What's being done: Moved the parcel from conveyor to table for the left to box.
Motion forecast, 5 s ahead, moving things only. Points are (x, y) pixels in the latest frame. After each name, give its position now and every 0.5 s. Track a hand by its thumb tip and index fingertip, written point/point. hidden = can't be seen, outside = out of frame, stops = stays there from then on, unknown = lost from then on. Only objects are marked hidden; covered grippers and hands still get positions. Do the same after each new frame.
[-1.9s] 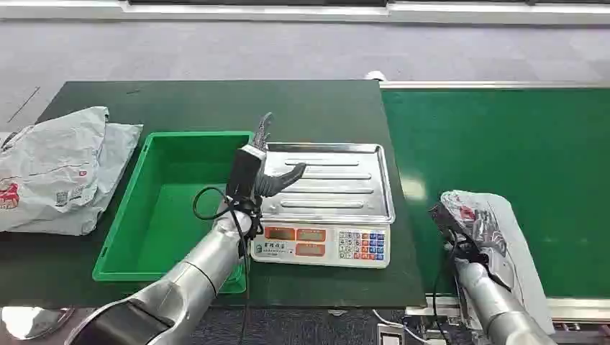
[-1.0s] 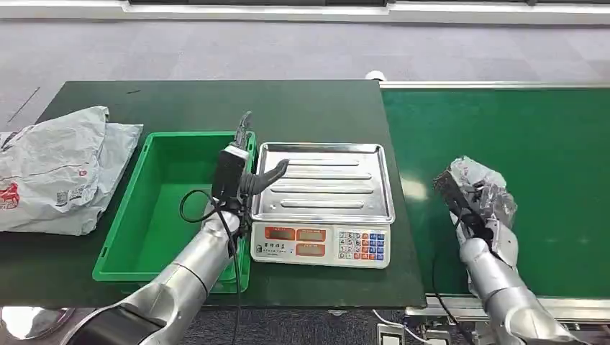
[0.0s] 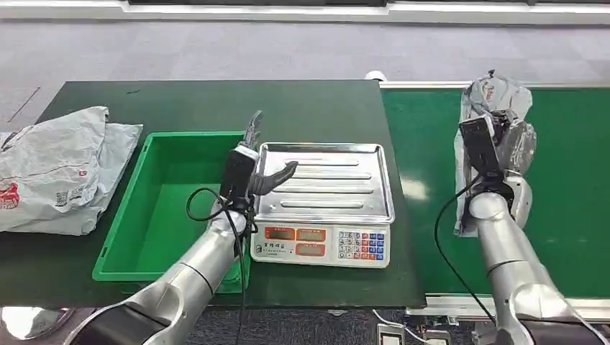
grey parcel with red print: (490, 152) (429, 135) (371, 148) (328, 165) (317, 180) (320, 185) (322, 190) (321, 189) (320, 188) (319, 186) (302, 155)
left robot hand: (296, 163)/(260, 112) (306, 160)/(271, 109) (305, 158)/(269, 107) (301, 158)/(264, 104) (297, 159)/(260, 102) (303, 160)/(270, 104) (309, 161)/(280, 106) (310, 169)/(298, 126) (310, 179)/(317, 150) (310, 189)/(336, 173) (303, 161)/(331, 147)
right robot hand: (484, 128)/(501, 113) (422, 109)/(437, 91) (352, 128)/(365, 105) (300, 153)/(311, 123) (292, 166)/(303, 130) (307, 145)/(325, 106) (322, 123)/(346, 82) (355, 122)/(387, 84) (391, 126)/(433, 93) (428, 130)/(478, 101) (438, 131)/(489, 105)

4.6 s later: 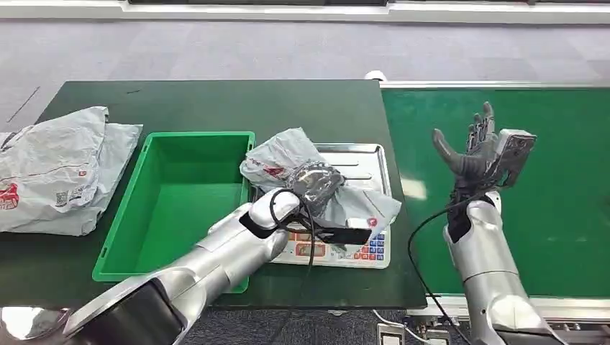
grey parcel with red print: (319, 186) (298, 147) (276, 108) (231, 113) (172, 128) (166, 138) (173, 147) stops
grey parcel with red print: hidden hidden (606, 208) (604, 211) (602, 216) (600, 221) (598, 225) (596, 230) (594, 234) (591, 239) (588, 242)
left robot hand: (310, 191)/(340, 178) (301, 154)/(329, 139) (292, 117)/(318, 100) (258, 117)/(276, 102) (209, 131)/(221, 114) (209, 131)/(211, 103) (222, 127)/(212, 86) (252, 131)/(232, 77) (273, 134)/(247, 76) (301, 147)/(275, 93) (315, 154)/(290, 101)
right robot hand: (436, 131)/(487, 103) (438, 131)/(490, 105) (441, 132)/(493, 107) (442, 134)/(494, 108) (441, 150)/(489, 126) (440, 158)/(487, 133) (439, 161)/(486, 136) (445, 161)/(496, 133) (453, 160)/(511, 132) (475, 177)/(528, 140) (508, 223)/(548, 181)

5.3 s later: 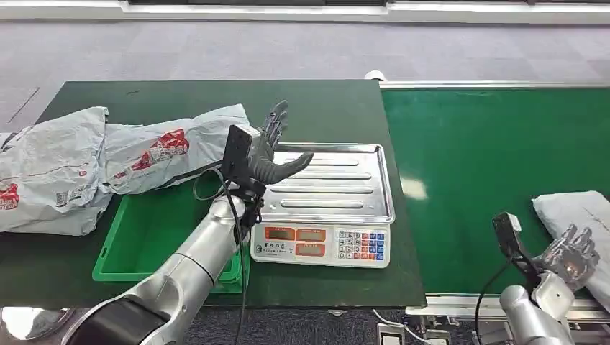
grey parcel with red print: (586, 244) (582, 247) (578, 249) (573, 250) (568, 250) (561, 251) (555, 244) (552, 175) (489, 130) (379, 126) (343, 141)
left robot hand: (312, 154)/(286, 102) (303, 157)/(276, 106) (296, 158)/(268, 108) (293, 159)/(264, 110) (290, 160)/(261, 110) (288, 160)/(258, 111) (282, 162)/(251, 113) (279, 157)/(247, 110) (291, 150)/(258, 100) (295, 144)/(262, 93) (295, 144)/(261, 94)
right robot hand: (532, 258)/(573, 226) (550, 274)/(584, 249) (551, 269)/(582, 247) (550, 267)/(582, 244) (545, 267)/(574, 247) (537, 265)/(562, 250) (532, 240)/(553, 225) (559, 182)/(582, 166) (493, 126)/(509, 104) (375, 119)/(380, 91) (341, 135)/(346, 110)

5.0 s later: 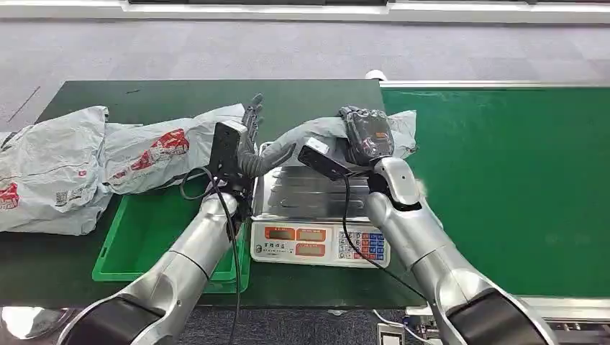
grey parcel with red print: (343, 141) (325, 162) (321, 178) (323, 184) (325, 186) (324, 188) (317, 188) (343, 157) (343, 120) (250, 100) (211, 119)
left robot hand: (295, 144)/(261, 94) (291, 142)/(258, 94) (291, 143)/(258, 94) (304, 152)/(276, 100) (318, 168)/(310, 124) (329, 189)/(342, 161) (329, 200)/(342, 185) (332, 153)/(344, 133) (324, 116)/(333, 94) (238, 94)/(238, 71) (202, 116)/(198, 96)
right robot hand: (341, 135)/(346, 110) (315, 159)/(320, 136) (293, 179)/(304, 128) (327, 150)/(346, 98) (412, 127)/(434, 88) (462, 128)/(483, 95) (461, 117)/(492, 99) (441, 122)/(489, 100) (440, 122)/(492, 102) (452, 143)/(503, 126) (457, 156)/(508, 137)

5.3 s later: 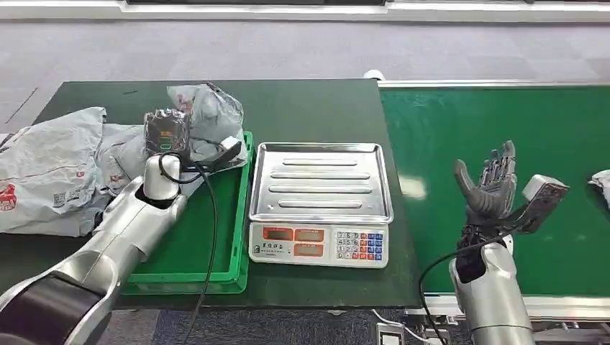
grey parcel with red print: (198, 135) (204, 161) (209, 167) (210, 168) stops
grey parcel with red print: (604, 188) (603, 193) (601, 199) (599, 204) (597, 208) (595, 212) (593, 216) (589, 219) (585, 223) (580, 226) (575, 228)
left robot hand: (190, 136)/(186, 117) (213, 147)/(211, 115) (229, 128)/(222, 83) (239, 122)/(235, 74) (252, 129)/(257, 82) (279, 142)/(275, 92) (315, 158)/(290, 105) (332, 170)/(301, 115) (337, 177)/(308, 122) stops
right robot hand: (458, 161)/(510, 141) (463, 162)/(511, 140) (471, 162)/(519, 142) (477, 160)/(517, 137) (482, 156)/(507, 130) (446, 152)/(472, 119) (382, 148)/(419, 106) (355, 152)/(398, 105) (356, 159)/(401, 110) (365, 151)/(410, 106) (389, 162)/(435, 118)

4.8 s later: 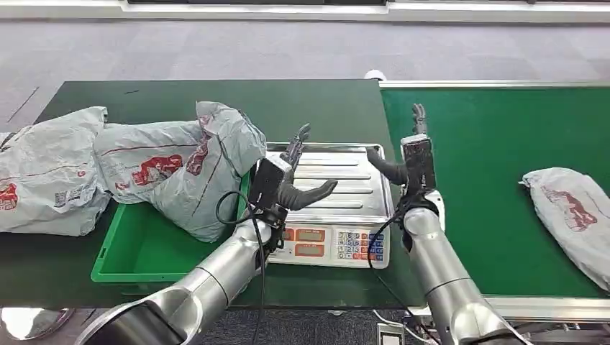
grey parcel with red print: (578, 228) (572, 229) (566, 230) (560, 231) (555, 232) (550, 233) (543, 233) (536, 233) (528, 233) (519, 231) (517, 189)
left robot hand: (336, 182)/(309, 125) (334, 181)/(306, 124) (331, 180)/(303, 124) (327, 178)/(299, 123) (322, 176)/(293, 122) (317, 174)/(288, 121) (307, 170)/(275, 118) (302, 167)/(269, 117) (300, 166)/(266, 117) (295, 165)/(261, 118) (293, 165)/(258, 118)
right robot hand: (370, 149)/(417, 104) (418, 182)/(461, 138) (467, 215)/(505, 173) (497, 236)/(532, 198) (502, 241)/(532, 208) (506, 246)/(532, 219) (515, 250)/(542, 227) (519, 248)/(543, 227) (513, 244)/(531, 229) (500, 238)/(516, 226) (510, 200)/(526, 186)

